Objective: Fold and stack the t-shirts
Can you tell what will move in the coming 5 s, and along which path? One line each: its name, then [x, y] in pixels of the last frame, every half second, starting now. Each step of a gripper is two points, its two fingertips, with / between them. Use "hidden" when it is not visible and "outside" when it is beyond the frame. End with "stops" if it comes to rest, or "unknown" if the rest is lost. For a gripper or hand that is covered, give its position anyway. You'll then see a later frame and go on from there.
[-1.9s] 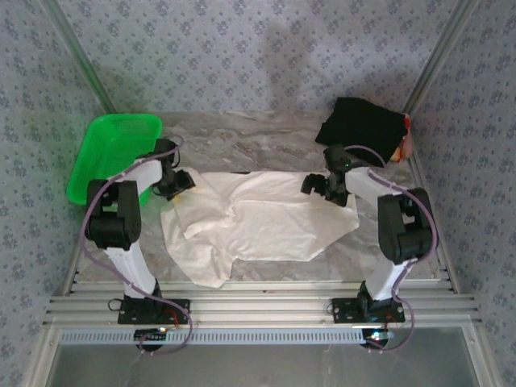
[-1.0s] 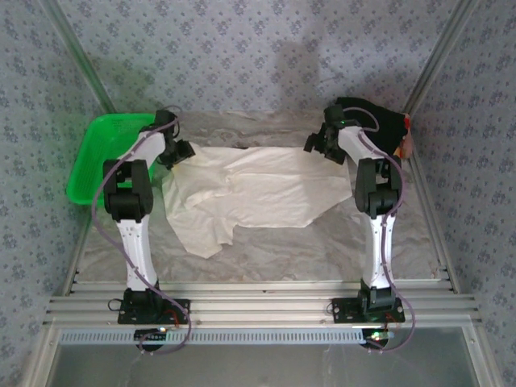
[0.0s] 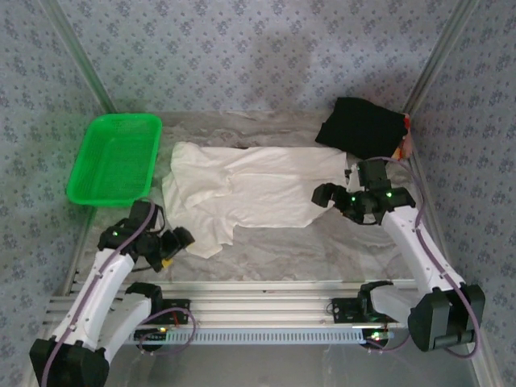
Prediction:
robot's left gripper: [172, 259]/[190, 243] [187, 250]/[199, 237] [189, 247]/[199, 237] [187, 254]/[197, 243] [188, 252]/[192, 249] [200, 229]/[200, 229] [210, 222]/[210, 221] [207, 211]/[218, 202] [201, 246]/[210, 232] [206, 240]/[212, 224] [207, 236]/[212, 220]
robot's right gripper: [315, 200]/[339, 211] [315, 215]/[339, 226] [316, 213]/[339, 224] stops

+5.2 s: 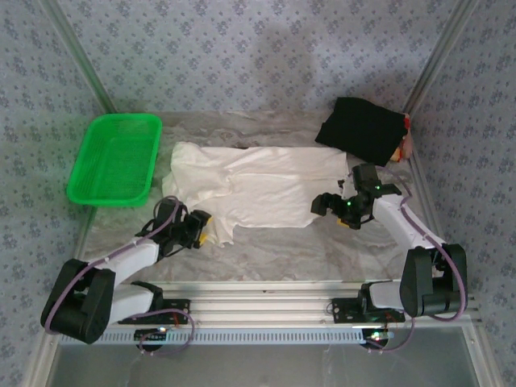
robot's left gripper: [205, 234]/[210, 219] [203, 230]/[206, 219] [207, 228]/[210, 219] [209, 223]/[209, 223] [200, 210]/[200, 210] [195, 219]/[195, 219] [193, 218]/[193, 218] stops
robot's right gripper: [314, 211]/[337, 221] [314, 211]/[337, 221] [314, 211]/[337, 221] [314, 212]/[337, 222] [325, 207]/[343, 219] [332, 192]/[337, 195] [329, 196]/[341, 202] [333, 199]/[339, 202] [335, 195]/[335, 196] [331, 186]/[331, 186] [315, 183]/[316, 184]

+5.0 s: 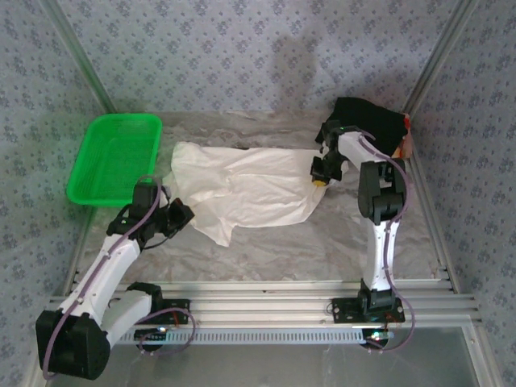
white t-shirt: [248, 189] [247, 189] [247, 189] [247, 189] [247, 189] [247, 189] [249, 191] [253, 196] [256, 201] [258, 205] [258, 205]
robot's left gripper: [193, 215]/[193, 215] [192, 216]/[192, 216] [194, 217]/[194, 217] [193, 214]/[193, 214] [192, 214]/[192, 214] [191, 214]/[191, 214] [187, 212]/[187, 212] [180, 212]/[180, 212] [185, 218]/[185, 218] stops
robot's right gripper: [316, 184]/[317, 184] [309, 167]/[320, 173] [339, 201]/[343, 205] [334, 194]/[336, 198] [326, 185]/[330, 188] [325, 184]/[328, 187] [329, 185]/[330, 185] [342, 208]/[342, 208] [337, 232]/[341, 236] stops

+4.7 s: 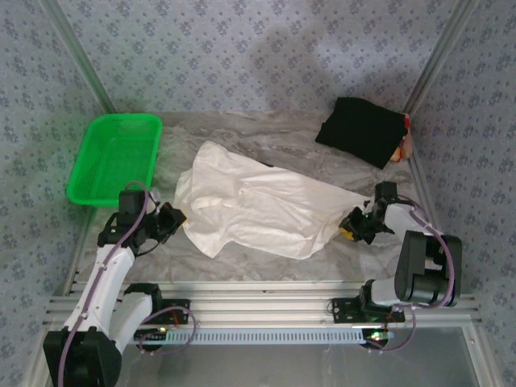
robot's left gripper: [185, 218]/[185, 218] [185, 218]/[185, 218] [186, 218]/[186, 218] [186, 219]/[186, 219] [186, 218]/[186, 218] [186, 219]/[186, 219] [186, 220]/[186, 220] [187, 220]/[187, 220] [186, 217]/[186, 217] [186, 215]/[186, 215] [180, 208]/[180, 208]
robot's right gripper: [340, 229]/[343, 233] [341, 232]/[345, 236] [341, 231]/[345, 235] [340, 229]/[343, 233] [337, 225]/[341, 229] [335, 223]/[339, 227] [334, 223]/[336, 225] [336, 223]/[337, 223] [345, 226]/[346, 226] [348, 253]/[349, 253] [359, 263]/[360, 263]

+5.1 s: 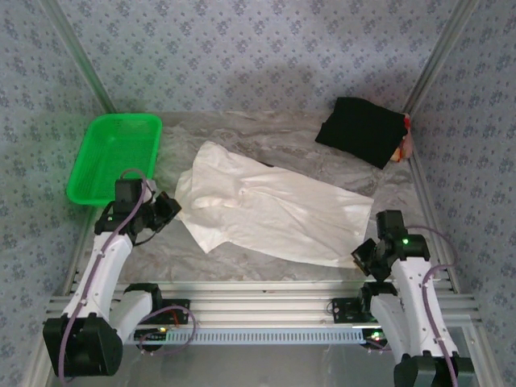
robot's left gripper: [179, 208]/[179, 208] [174, 195]/[174, 195] [182, 166]/[182, 166] [191, 151]/[191, 151] [199, 144]/[199, 144] [207, 145]/[207, 145] [213, 142]/[213, 142] [210, 152]/[224, 143] [221, 185]/[234, 172] [226, 187]/[238, 173] [235, 179]/[247, 166]
robot's right gripper: [358, 266]/[359, 266] [359, 268]/[359, 269] [363, 255]/[363, 256] [364, 247]/[364, 248] [364, 242]/[365, 242] [365, 239]/[366, 239] [365, 237]/[366, 237] [362, 200]/[379, 216] [332, 198]/[352, 212] [331, 199]/[351, 213] [331, 202]/[351, 217]

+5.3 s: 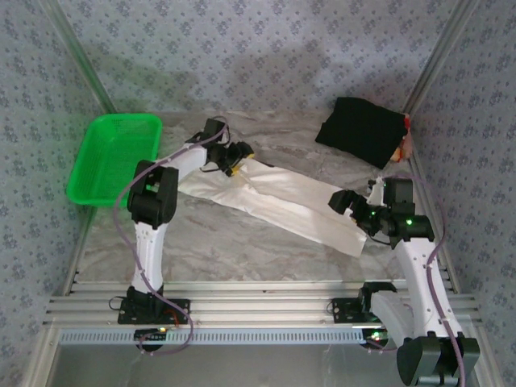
white t-shirt: [272, 199] [272, 199] [272, 199] [272, 198] [270, 190] [266, 195] [258, 196] [251, 196] stops
robot's left gripper: [241, 168]/[252, 156] [253, 159]/[262, 146] [210, 170]/[220, 160] [212, 177]/[215, 174] [216, 160]/[219, 157] [231, 139]/[234, 137] [238, 133]/[241, 131] [214, 92]/[225, 76] [189, 80]/[208, 70] [195, 190]/[211, 179] [204, 264]/[216, 252]
robot's right gripper: [331, 202]/[351, 217] [331, 202]/[352, 217] [326, 214]/[346, 226] [334, 231]/[338, 233] [316, 234]/[320, 236] [265, 240]/[270, 244] [228, 245]/[233, 250] [228, 219]/[244, 228] [272, 185]/[300, 190] [264, 175]/[287, 179] [274, 237]/[292, 244]

